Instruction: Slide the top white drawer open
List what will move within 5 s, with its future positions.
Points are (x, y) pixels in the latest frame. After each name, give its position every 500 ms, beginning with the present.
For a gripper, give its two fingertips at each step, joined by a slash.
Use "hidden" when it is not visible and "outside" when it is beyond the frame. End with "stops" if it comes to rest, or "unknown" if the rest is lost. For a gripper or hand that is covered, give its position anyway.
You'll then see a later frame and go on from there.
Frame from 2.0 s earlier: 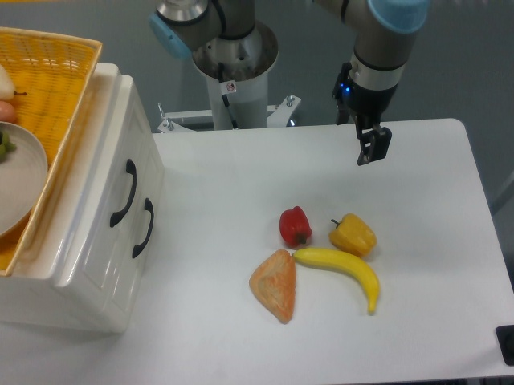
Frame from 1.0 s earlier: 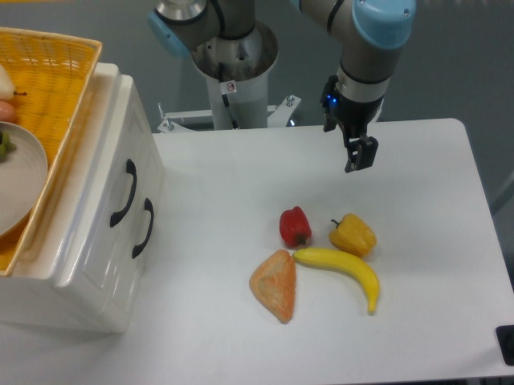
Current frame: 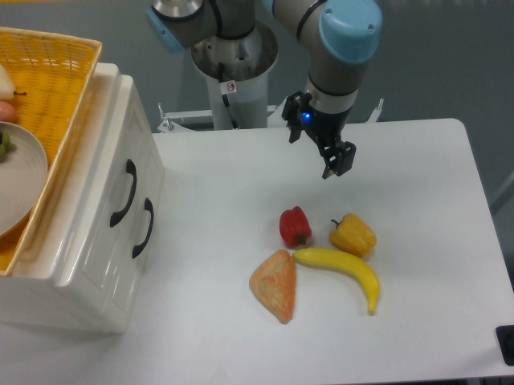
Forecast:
gripper: (324, 175)/(294, 142) (315, 180)/(276, 153) (297, 194)/(253, 173) (254, 202)/(206, 186) (228, 192)/(180, 181) (186, 199)/(137, 190) (187, 199)/(138, 190) (180, 200)/(131, 191) (178, 201)/(130, 192) stops

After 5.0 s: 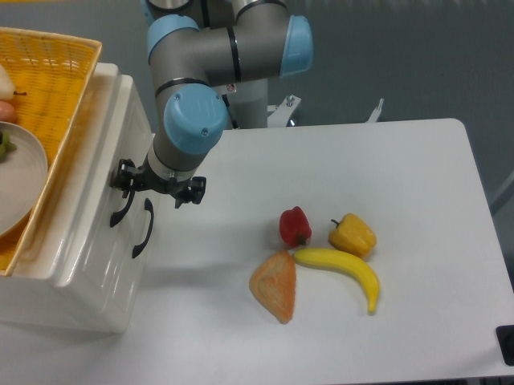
white drawer with black handle: (72, 188) (72, 188) (72, 188) (72, 188) (74, 189) (76, 190) (78, 191) (81, 193) (83, 193) (87, 192) (92, 192)
gripper: (175, 203)/(127, 194) (175, 204)/(127, 195) (176, 206)/(128, 196) (176, 206)/(129, 197) (178, 208)/(130, 199) (179, 211)/(132, 202) (185, 214)/(138, 204) (188, 218)/(141, 208) (189, 217)/(143, 205) (194, 217)/(149, 202) (199, 218)/(154, 203)

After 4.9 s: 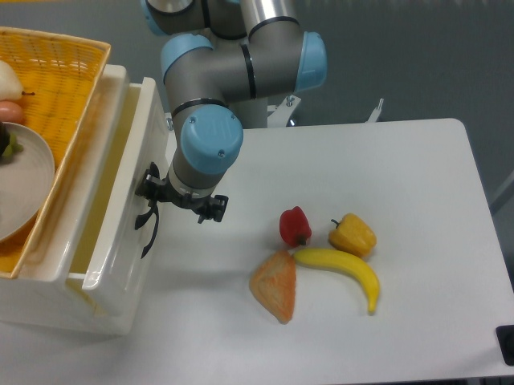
white drawer with black handle: (91, 192) (97, 193) (104, 194) (110, 194) (113, 194) (118, 194) (124, 193) (132, 194) (138, 194) (143, 194) (148, 194)
gripper: (199, 218)/(154, 203) (205, 219)/(160, 204) (216, 219)/(171, 203) (226, 219)/(180, 204) (230, 219)/(184, 203) (234, 219)/(188, 203) (244, 220)/(199, 203) (255, 221)/(210, 204) (265, 222)/(219, 205) (272, 221)/(226, 204) (280, 221)/(235, 203)

